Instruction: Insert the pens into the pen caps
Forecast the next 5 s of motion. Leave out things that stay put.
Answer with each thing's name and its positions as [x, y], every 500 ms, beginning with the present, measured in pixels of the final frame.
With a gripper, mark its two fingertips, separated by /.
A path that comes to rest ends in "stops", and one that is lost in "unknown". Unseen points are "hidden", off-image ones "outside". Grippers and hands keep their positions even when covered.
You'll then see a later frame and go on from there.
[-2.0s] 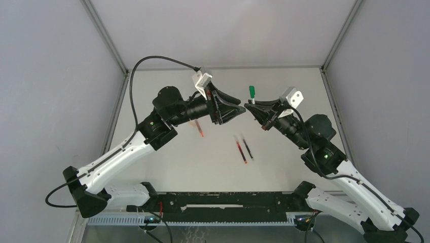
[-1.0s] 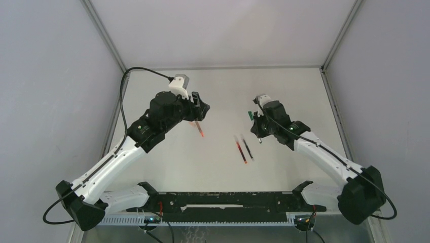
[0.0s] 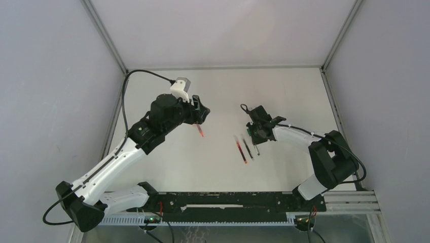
orange highlighter pen: [198, 126] [198, 126] [198, 126] [198, 126] [198, 126] [198, 126] [201, 126] [206, 125] [220, 125] [217, 138] [216, 144]
robot's left gripper: [196, 107]/[208, 109] [196, 107]/[208, 109] [191, 110]/[204, 110] [197, 124]/[207, 123] [198, 127]/[207, 125] [196, 130]/[204, 128] [200, 129]/[203, 128] [206, 128]/[206, 128] [220, 125]/[220, 125] [217, 139]/[217, 139] [215, 145]/[215, 145]
robot's right gripper: [254, 142]/[256, 142] [252, 143]/[255, 142] [249, 126]/[253, 125] [251, 124]/[257, 123] [254, 130]/[259, 130] [253, 131]/[258, 130] [253, 132]/[258, 131] [252, 133]/[255, 132] [245, 128]/[250, 123] [232, 143]/[233, 133] [224, 147]/[221, 136]

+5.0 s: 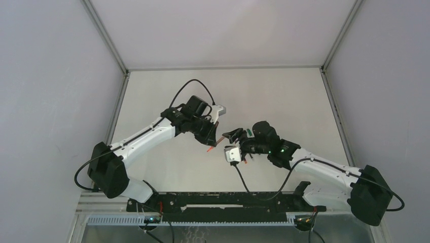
orange highlighter pen: [216, 144] [217, 144] [217, 144] [218, 144] [223, 141] [235, 134] [242, 134] [244, 136] stops
robot's left gripper: [215, 145]/[215, 145] [216, 146]/[216, 146] [215, 147]/[215, 147] [211, 138]/[216, 140] [178, 112]/[190, 109] [182, 118]/[194, 116] [187, 105]/[198, 109] [182, 109]/[192, 113] [181, 114]/[190, 118] [182, 116]/[190, 119] [180, 121]/[189, 125]
robot's right gripper: [225, 147]/[222, 136] [218, 147]/[215, 137] [217, 143]/[215, 140] [218, 144]/[218, 144] [222, 143]/[222, 143] [234, 135]/[234, 135] [241, 136]/[241, 136] [242, 140]/[242, 140] stops

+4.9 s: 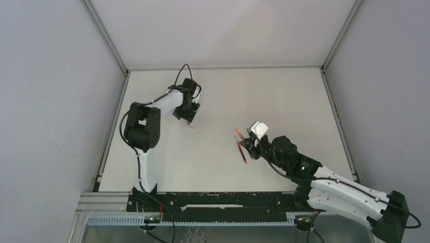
orange highlighter pen: [243, 138] [242, 138] [241, 138] [240, 138] [240, 138] [240, 138] [243, 137] [251, 132] [265, 126] [266, 126] [262, 125]
translucent orange pen cap: [191, 127] [187, 132] [185, 136] [182, 139] [182, 140] [183, 140] [192, 137] [203, 139] [213, 148] stops
robot's left gripper: [180, 120]/[189, 123] [181, 126]/[190, 130] [180, 125]/[190, 127] [177, 136]/[188, 130] [178, 138]/[187, 131] [179, 139]/[187, 134] [186, 136]/[186, 136] [207, 137]/[207, 137] [216, 146]/[218, 149] [217, 146]/[220, 151] [216, 136]/[222, 141]
robot's right gripper: [241, 141]/[241, 141] [241, 140]/[241, 140] [240, 140]/[240, 140] [239, 141]/[239, 141] [239, 141]/[239, 141] [240, 141]/[240, 141] [240, 141]/[240, 141] [247, 133]/[247, 133] [262, 125]/[262, 125] stops

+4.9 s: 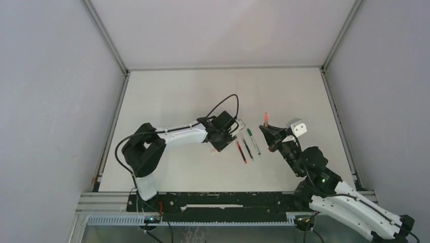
orange highlighter pen: [266, 126] [253, 124] [231, 126] [219, 131] [217, 136] [216, 139] [216, 140] [219, 143] [226, 140] [238, 130] [249, 131]
robot's left gripper: [217, 142]/[222, 148] [204, 128]/[212, 130] [192, 150]/[200, 151] [199, 154]/[207, 155] [202, 153]/[211, 154] [202, 151]/[211, 152] [202, 149]/[211, 150] [202, 149]/[211, 150] [201, 150]/[210, 150] [203, 145]/[212, 146] [208, 148]/[216, 148]
robot's right gripper: [262, 125]/[262, 125] [254, 126]/[254, 126] [227, 128]/[227, 128] [218, 137]/[218, 137] [219, 142]/[219, 142] [218, 144]/[218, 144] [219, 147]/[219, 147] [219, 151]/[219, 151] [225, 147]/[225, 147] [236, 133]/[236, 133] [247, 136]/[247, 136]

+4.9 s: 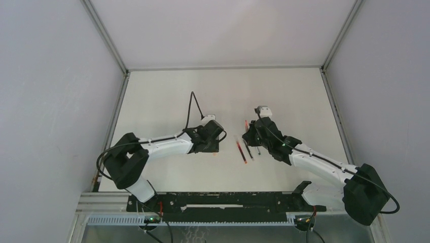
orange highlighter pen: [248, 131] [252, 131] [255, 130] [255, 130] [249, 131] [239, 134] [234, 135] [235, 136] [236, 135] [234, 136] [233, 137]
translucent orange pen cap: [214, 152] [214, 152] [214, 152] [215, 151] [220, 147] [227, 142] stops
robot's left gripper: [207, 148]/[216, 148] [208, 150]/[215, 150] [213, 150]/[216, 151] [214, 151]/[216, 151] [219, 145]/[220, 145] [228, 139]/[229, 139] stops
robot's right gripper: [246, 136]/[246, 136] [249, 136]/[249, 136] [253, 134]/[253, 134] [252, 134]/[252, 134] [248, 135]/[248, 135] [235, 137]/[235, 137] [230, 139]/[230, 139] [231, 141]/[231, 141] [232, 139]/[232, 139] [231, 142]/[231, 142] [229, 142]/[229, 142]

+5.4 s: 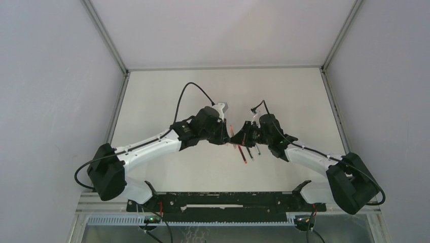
orange highlighter pen: [233, 137] [236, 132] [237, 125] [235, 115] [245, 113] [247, 119] [248, 123] stops
translucent orange pen cap: [226, 143] [220, 125] [215, 126] [211, 139] [199, 118] [195, 100] [195, 93] [195, 93] [195, 93] [197, 95] [194, 110]
robot's left gripper: [228, 140]/[229, 140] [223, 127]/[224, 127] [206, 98]/[208, 98] [202, 91]/[204, 93] [190, 102]/[195, 100] [184, 87]/[192, 85] [185, 70]/[193, 67] [193, 84]/[201, 81] [192, 91]/[198, 90] [196, 95]/[198, 96] [194, 107]/[195, 107]
robot's right gripper: [229, 141]/[229, 141] [234, 135]/[234, 135] [227, 132]/[227, 132] [222, 120]/[222, 120] [246, 113]/[246, 113] [242, 124]/[242, 124] [246, 126]/[246, 126] stops

